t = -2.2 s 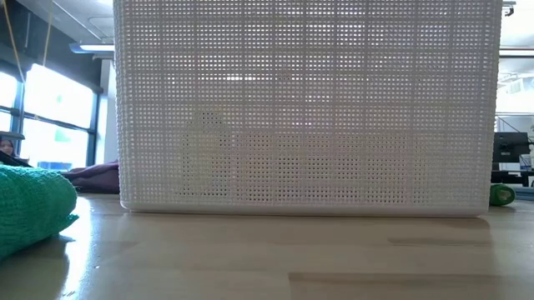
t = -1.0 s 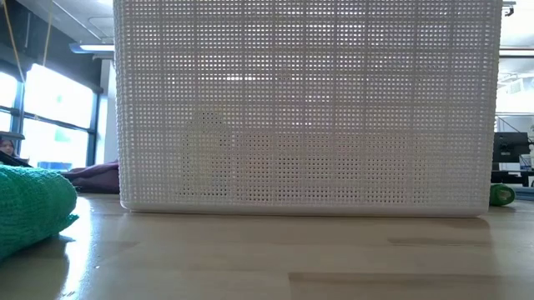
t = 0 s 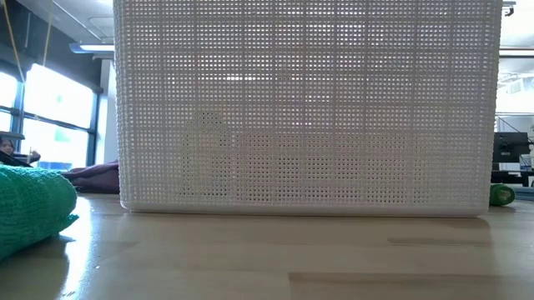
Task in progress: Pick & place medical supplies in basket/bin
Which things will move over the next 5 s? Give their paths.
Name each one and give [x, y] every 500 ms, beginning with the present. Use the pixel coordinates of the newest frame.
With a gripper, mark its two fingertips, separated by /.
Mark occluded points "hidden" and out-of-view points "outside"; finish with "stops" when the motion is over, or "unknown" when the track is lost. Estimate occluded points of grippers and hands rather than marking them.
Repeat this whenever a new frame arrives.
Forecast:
green bandage roll: hidden [524, 23] hidden hidden hidden [220, 62] [207, 92] [189, 129] [181, 146] stops
right gripper: outside [517, 54]/[531, 25] outside outside outside [210, 52]/[234, 60] [199, 82]/[222, 91] [184, 117]/[206, 128] [179, 133]/[201, 144] [179, 135]/[202, 146] [176, 134]/[204, 147]

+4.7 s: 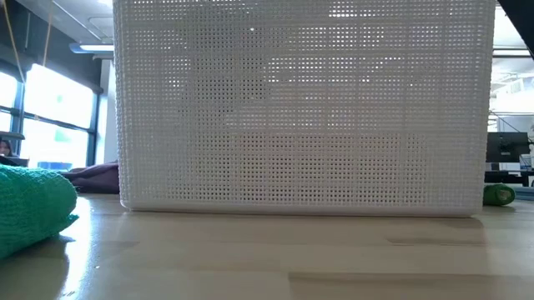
right gripper: [179, 135]/[202, 146] [177, 132]/[208, 146] [187, 128]/[218, 139] [197, 123]/[225, 131] [204, 112]/[229, 117] [210, 102]/[234, 104] outside outside outside outside outside

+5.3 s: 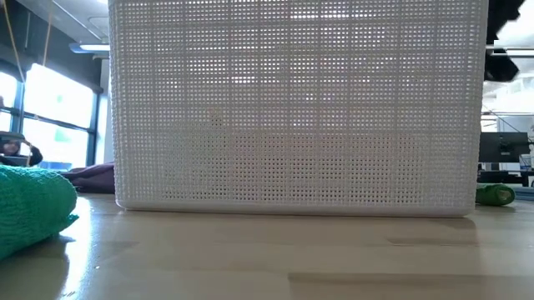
left gripper: outside outside outside [213, 79]/[229, 71] [191, 85]/[208, 75] [175, 88]/[192, 77] [169, 88]/[185, 77] stops

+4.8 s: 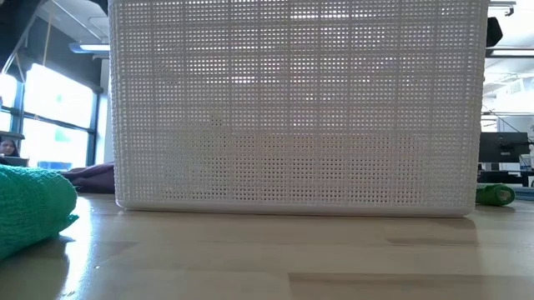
left gripper: [167, 88]/[184, 77] [193, 89]/[208, 79] [216, 89]/[231, 78] [221, 88]/[236, 77] [221, 88]/[236, 77] [221, 88]/[236, 77] [207, 83]/[223, 74] [196, 71]/[213, 64] [215, 46]/[232, 42] [241, 51]/[260, 51] [247, 76]/[266, 78]

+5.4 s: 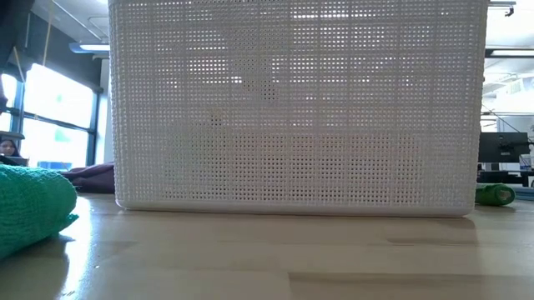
left gripper: [252, 96]/[270, 100] [252, 96]/[270, 100] [247, 112]/[264, 118] [252, 122]/[268, 127] [252, 120]/[269, 124] [254, 94]/[270, 97] outside outside outside outside outside

